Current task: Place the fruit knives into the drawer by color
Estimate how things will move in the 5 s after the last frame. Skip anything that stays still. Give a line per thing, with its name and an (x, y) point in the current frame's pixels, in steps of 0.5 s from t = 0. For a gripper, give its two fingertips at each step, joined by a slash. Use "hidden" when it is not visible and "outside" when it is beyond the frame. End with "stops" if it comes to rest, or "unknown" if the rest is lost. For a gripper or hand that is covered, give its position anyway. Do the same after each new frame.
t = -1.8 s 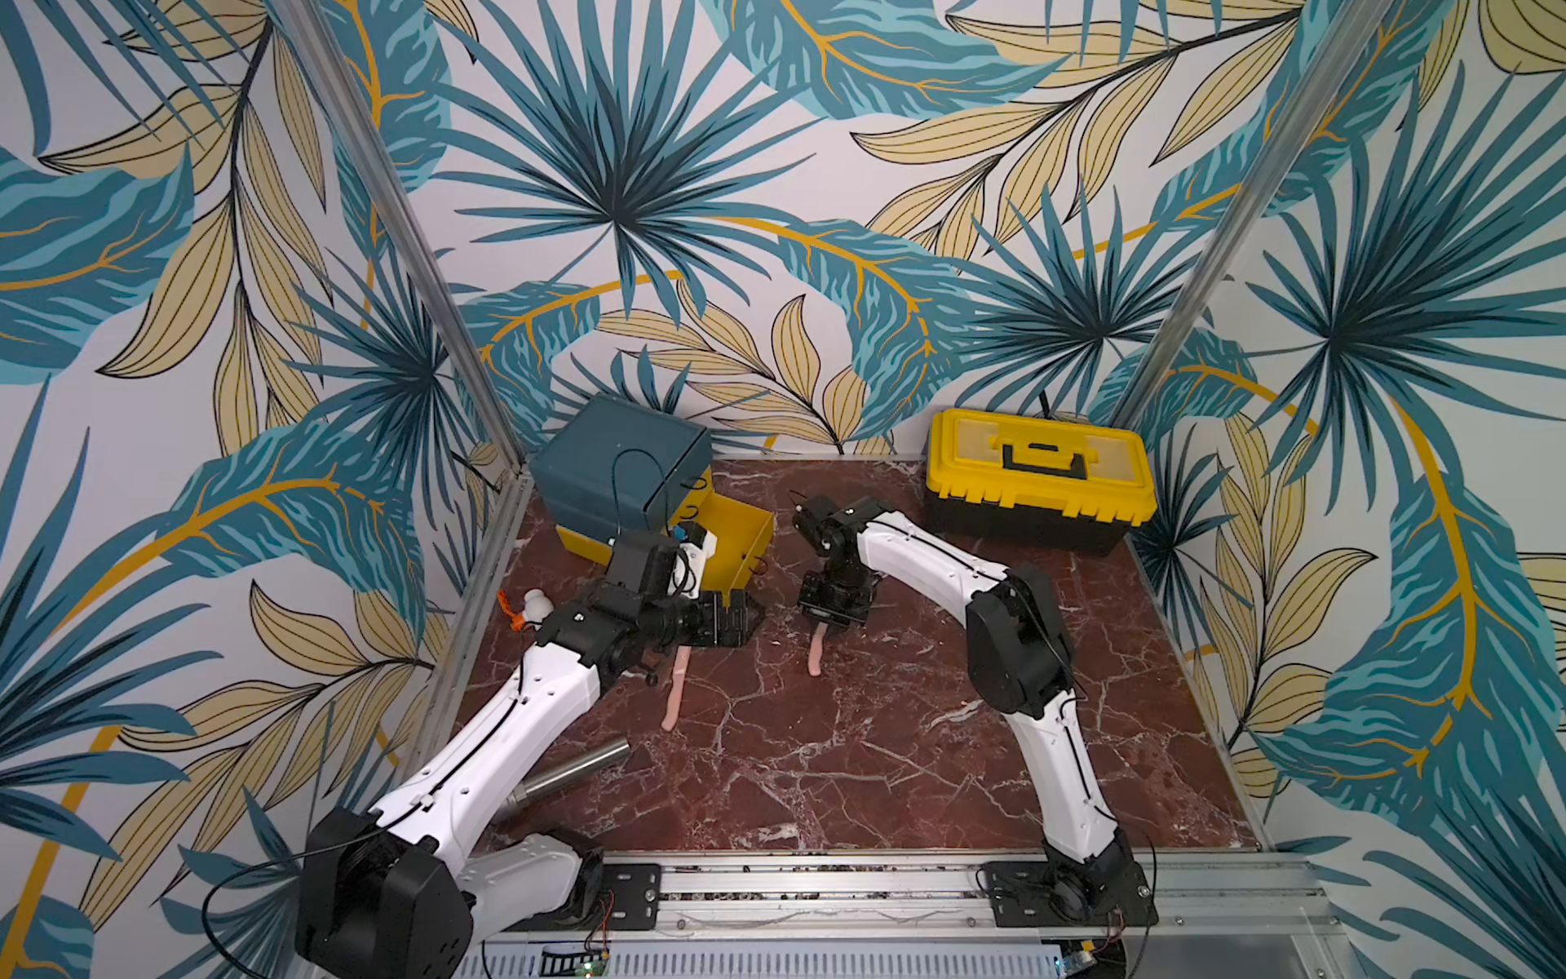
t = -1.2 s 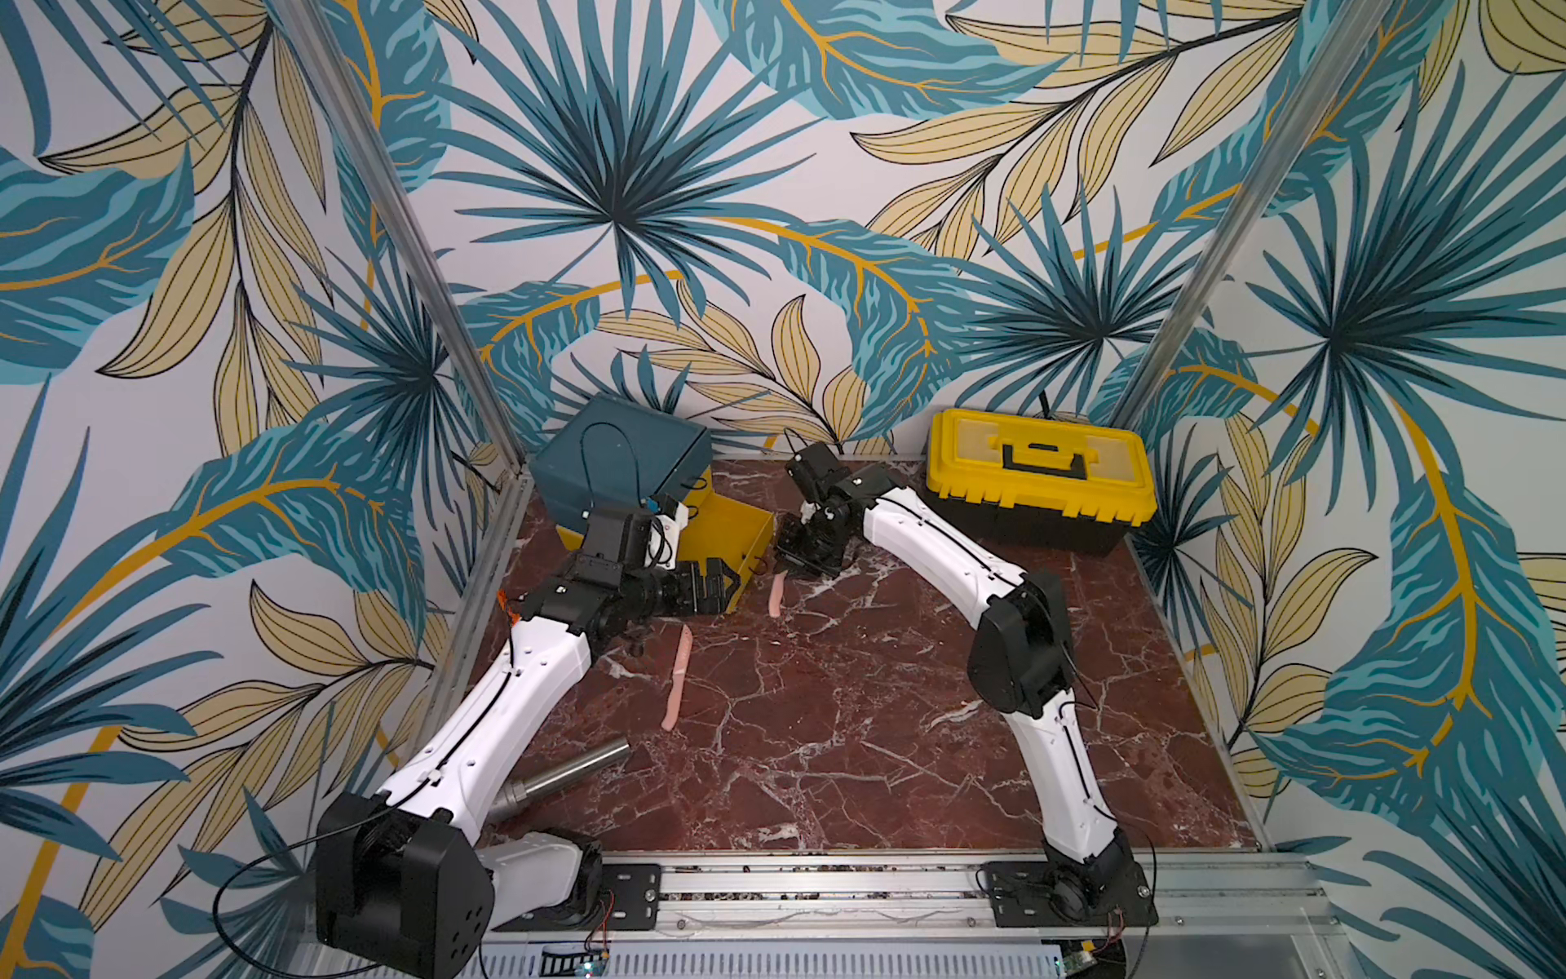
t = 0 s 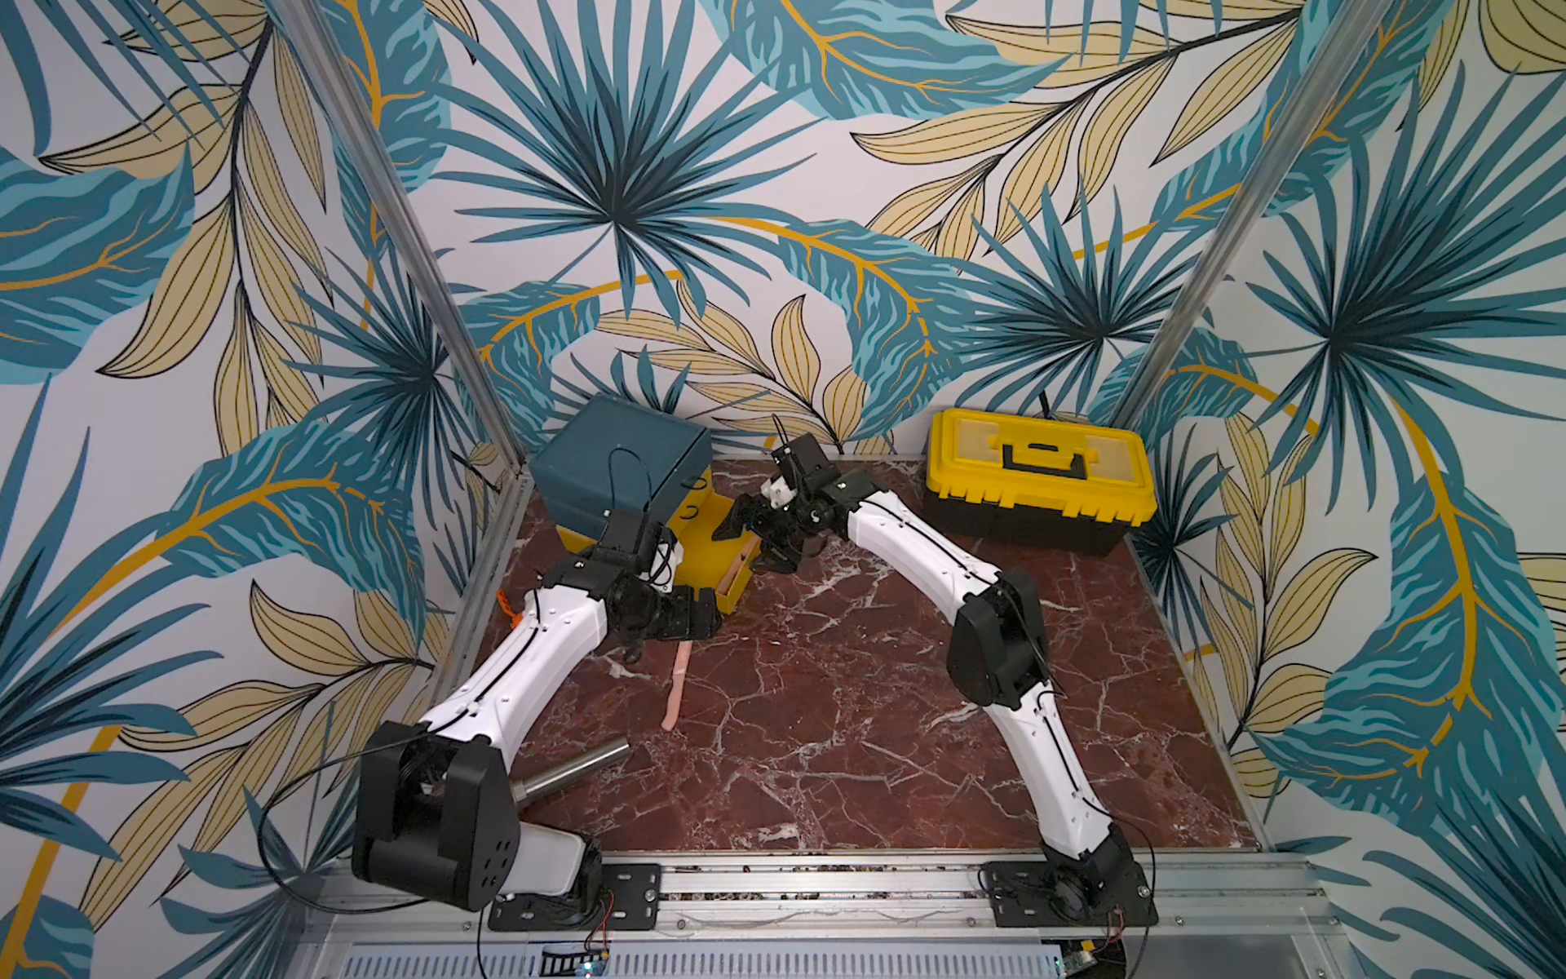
pink fruit knife: (678, 678) (678, 678) (678, 678) (678, 678) (694, 676) (693, 676) (692, 676) (692, 677) (692, 678) (697, 665) (712, 618)
robot's left gripper: (661, 628)/(719, 622) (656, 648)/(710, 644) (668, 695)/(720, 690) (666, 709)/(704, 703) (675, 704)/(717, 699) (678, 698)/(713, 690) (681, 691)/(706, 683) (683, 688)/(696, 683) (685, 686)/(694, 683) (682, 697)/(691, 695) (689, 645)/(698, 644)
robot's right gripper: (714, 536)/(750, 563) (741, 554)/(788, 580) (752, 581)/(799, 606) (759, 590)/(807, 613) (762, 595)/(810, 617) (771, 614)/(819, 634) (773, 619)/(821, 638) (775, 628)/(823, 646) (771, 622)/(818, 641) stops

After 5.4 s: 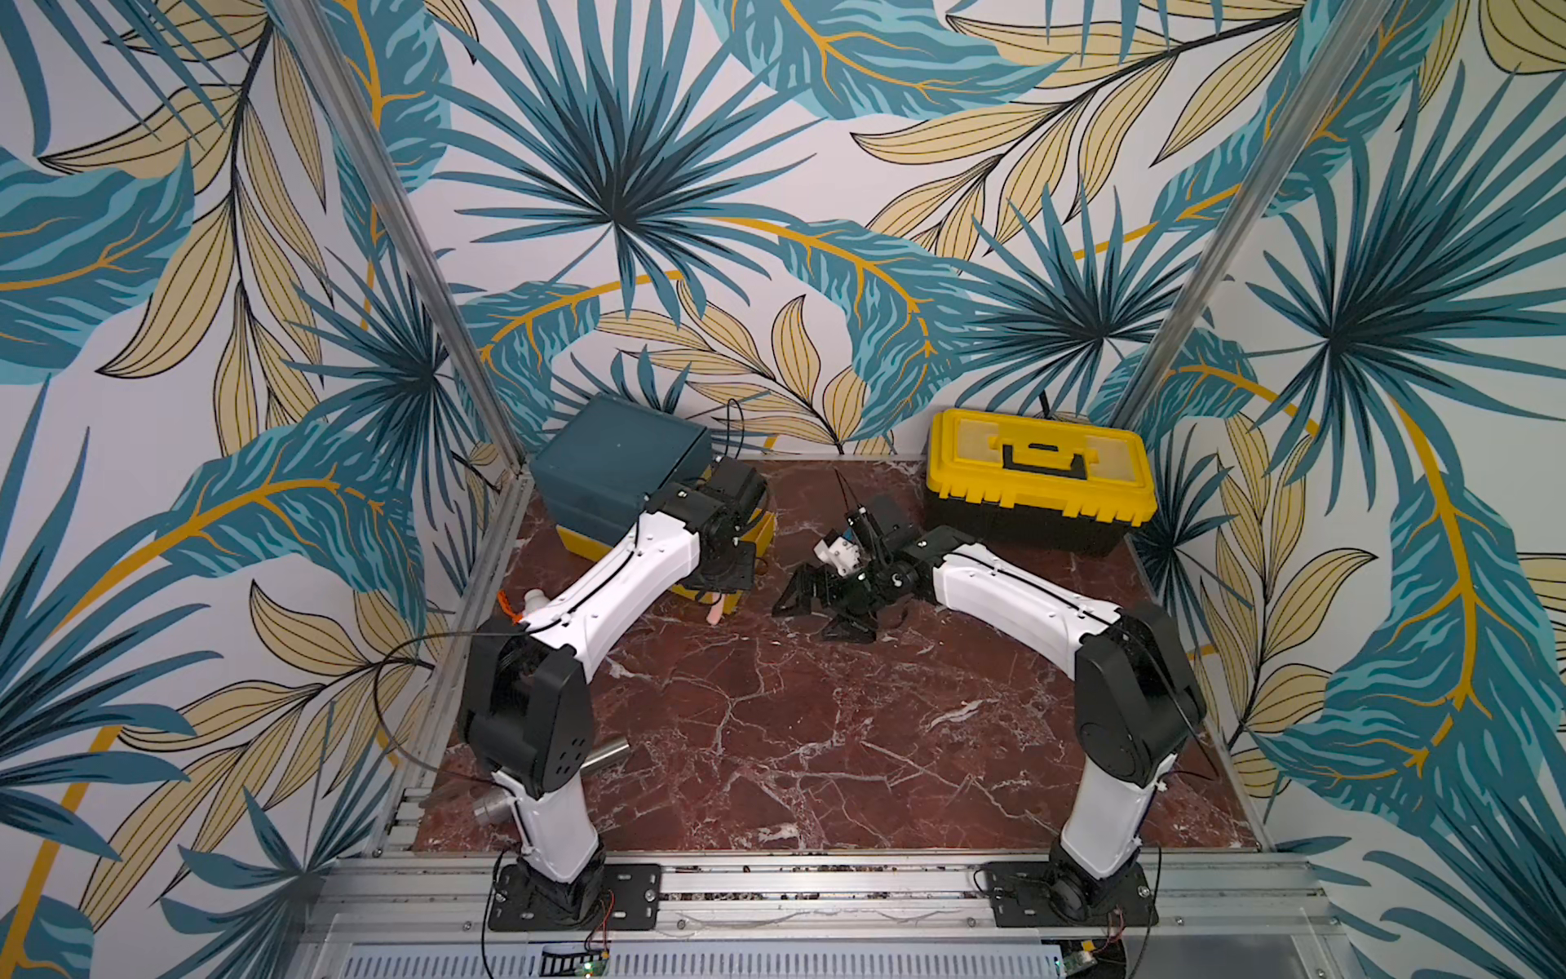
pink fruit knife: hidden (732, 573) (732, 573) (732, 573) (722, 569) (690, 558) hidden hidden hidden hidden hidden
pink fruit knife: (724, 580) (729, 566) (732, 572) (734, 575) (724, 571) (692, 560) hidden hidden hidden hidden hidden
yellow drawer: (700, 546) (700, 546) (700, 546) (700, 546) (690, 542) (661, 531) (643, 526) stops
robot's left gripper: (717, 581)/(726, 582) (698, 549)/(747, 554) (702, 469)/(748, 470) (634, 469)/(634, 469) (606, 473)/(606, 473) (610, 470)/(611, 470) (617, 471)/(618, 471) (575, 507)/(629, 494) (559, 613)/(624, 599) (569, 599)/(631, 590) (567, 588)/(629, 580)
robot's right gripper: (774, 613)/(819, 636) (777, 609)/(821, 633) (779, 593)/(779, 593) (759, 568)/(759, 569) (747, 554)/(747, 555) (706, 544)/(707, 545) (686, 545)/(686, 546) (754, 480)/(781, 507) (928, 554)/(990, 556) (980, 596)/(1041, 600) (987, 585)/(1046, 592)

